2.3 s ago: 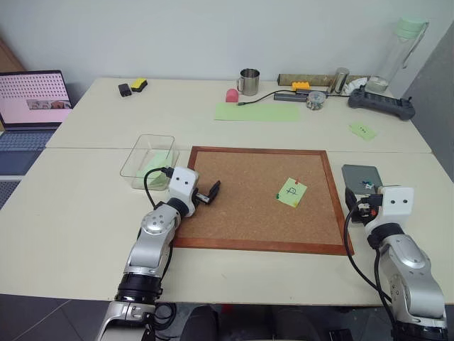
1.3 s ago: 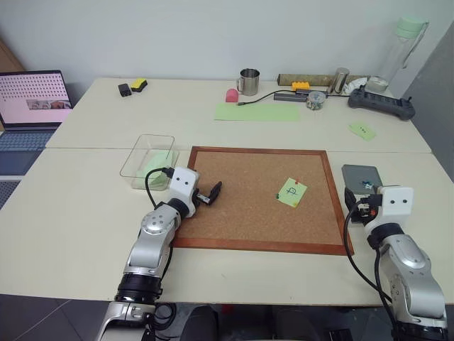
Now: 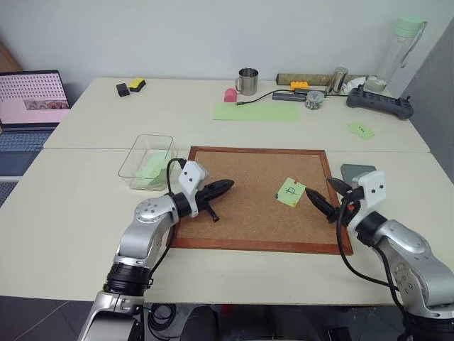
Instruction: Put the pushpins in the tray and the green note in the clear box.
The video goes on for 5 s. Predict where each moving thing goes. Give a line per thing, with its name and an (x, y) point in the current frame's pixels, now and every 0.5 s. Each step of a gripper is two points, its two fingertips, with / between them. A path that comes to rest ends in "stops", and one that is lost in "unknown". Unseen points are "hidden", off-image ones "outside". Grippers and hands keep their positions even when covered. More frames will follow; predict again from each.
left gripper: (234, 183)/(233, 181) (241, 192)/(240, 191) (246, 204)/(245, 202) stops
right gripper: (306, 188)/(326, 178) (298, 185)/(318, 176) (289, 185)/(308, 177) (289, 181)/(300, 175) (288, 178)/(290, 176) (290, 169)/(292, 167) (294, 160)/(296, 158) (351, 152)/(354, 151) (355, 168)/(358, 166) (349, 169)/(352, 167) (346, 171)/(349, 170)

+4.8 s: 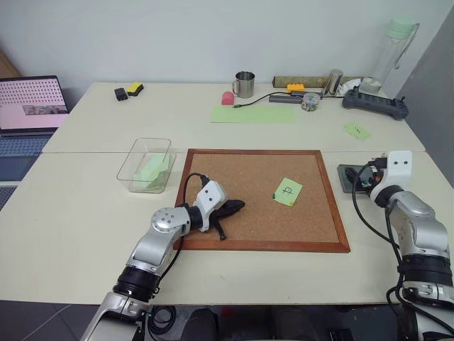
right gripper: (345, 169)/(348, 168) (346, 175)/(349, 173) (347, 172)/(363, 171) (317, 186)/(337, 177) (285, 206)/(304, 190) (294, 193)/(307, 182) (303, 179)/(310, 173) (321, 168)/(323, 166) (364, 166)/(366, 165) (362, 167)/(365, 166) (360, 167)/(362, 166)

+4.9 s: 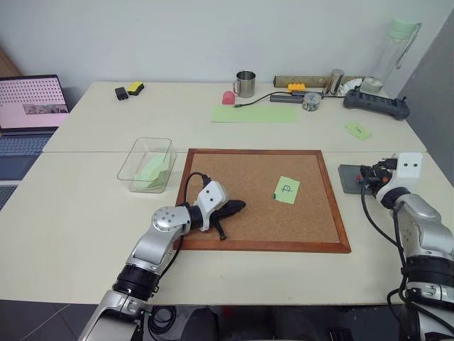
right gripper: (360, 167)/(363, 166) (359, 169)/(362, 167) (358, 171)/(361, 170) (357, 173)/(360, 172) (355, 174)/(358, 173) (353, 175)/(356, 175) (353, 175)/(356, 175) (353, 175)/(365, 173) (359, 168)/(372, 166) (293, 179)/(302, 170) (266, 197)/(273, 187)

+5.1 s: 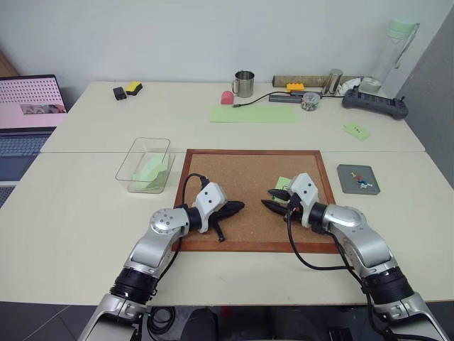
green note with black symbol: (285, 190) (285, 190) (286, 180) (291, 175) (284, 177) (272, 178) (266, 178) (260, 178) (278, 171) (292, 167) (293, 178)
left gripper: (245, 205)/(243, 203) (245, 205)/(243, 203) (245, 205)/(243, 203) (246, 200)/(243, 197) (256, 188)/(251, 189) (265, 179)/(260, 183) (264, 178)/(260, 181) (263, 176)/(260, 178) (282, 169)/(280, 170) (297, 166)/(294, 164) (297, 177)/(288, 172)
right gripper: (261, 200)/(267, 190) (262, 200)/(269, 190) (264, 186)/(267, 182) (271, 189)/(272, 186) (268, 199)/(268, 195) (258, 202)/(258, 198) (252, 202)/(253, 199) (248, 202)/(250, 198) (310, 176)/(313, 173) (360, 158)/(363, 155) (358, 168)/(361, 166)

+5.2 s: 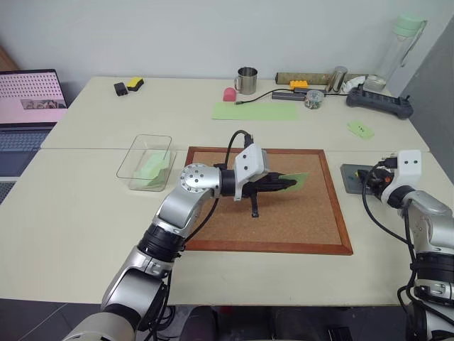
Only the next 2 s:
green note with black symbol: (293, 182) (204, 140) (152, 141) (156, 161) hidden
left gripper: (297, 182)/(285, 175) (209, 138)/(204, 136) (158, 139)/(153, 139) (178, 138)/(149, 132) (216, 148)/(191, 131)
right gripper: (357, 172)/(360, 170) (306, 156)/(316, 147) (283, 149)/(294, 138) (292, 149)/(303, 139) (304, 158)/(316, 146)

